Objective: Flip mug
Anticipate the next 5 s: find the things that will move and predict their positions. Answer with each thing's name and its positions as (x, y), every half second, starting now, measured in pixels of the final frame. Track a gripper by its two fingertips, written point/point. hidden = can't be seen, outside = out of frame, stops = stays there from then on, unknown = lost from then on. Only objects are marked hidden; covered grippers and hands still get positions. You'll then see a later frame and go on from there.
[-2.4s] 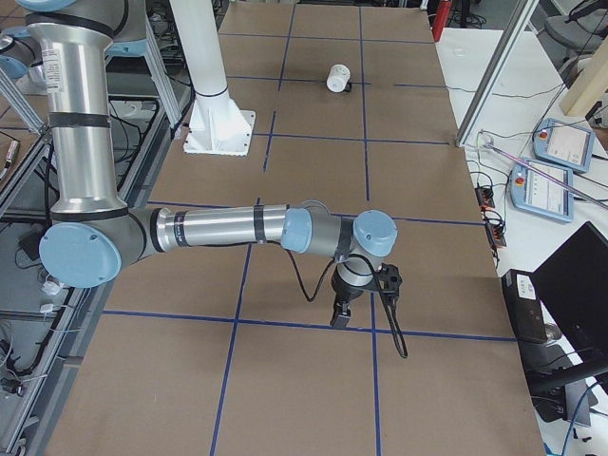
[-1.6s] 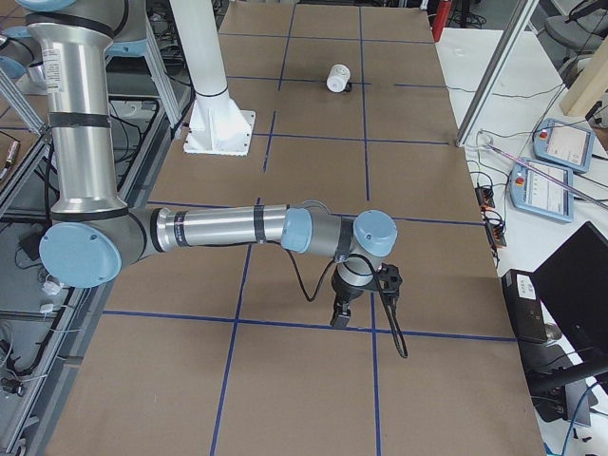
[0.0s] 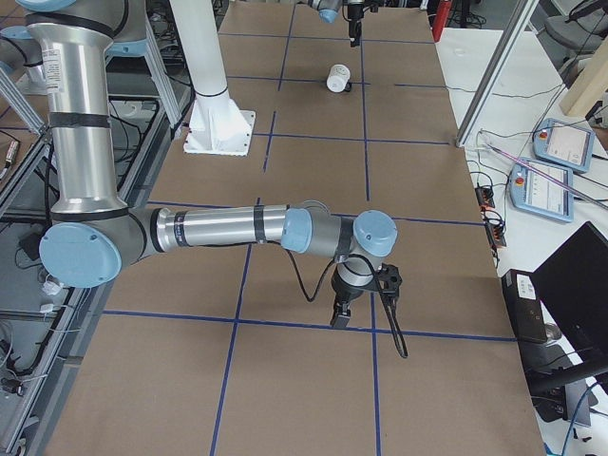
robot's left gripper: (352, 50)/(348, 51) (346, 55)/(345, 55) (342, 59)/(342, 57) (338, 68)/(339, 64) (338, 73)/(339, 69) (337, 76)/(338, 73) (335, 78)/(336, 75) (335, 79)/(336, 77) (335, 77)/(335, 76) stops

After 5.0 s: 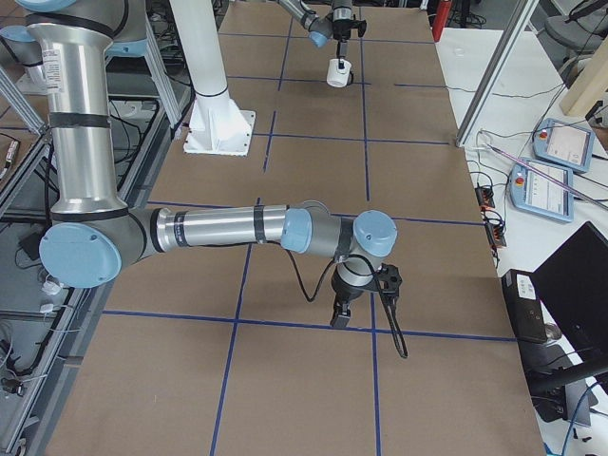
white mug with black handle: (340, 73) (343, 82) (346, 90) (346, 100) (344, 115) (338, 121) (333, 125) (330, 128) stops
robot's left gripper: (337, 74)/(337, 73) (341, 81)/(341, 81) (344, 93)/(344, 93) (342, 104)/(342, 105) (339, 123)/(338, 123) (333, 129)/(333, 130) (327, 134)/(326, 135) (326, 132)/(324, 139) (331, 120)/(325, 133) (349, 93)/(342, 105) (367, 67)/(358, 78)

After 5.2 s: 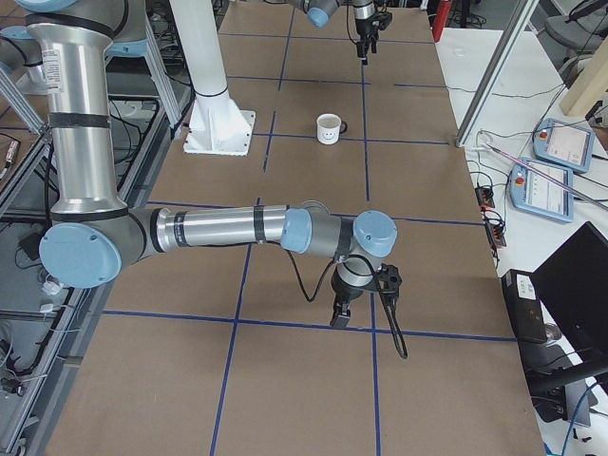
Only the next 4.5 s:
robot's left gripper: (370, 58)/(361, 68) (369, 32)/(362, 40) (363, 2)/(358, 11) outside/(350, 1) outside/(342, 3) stops

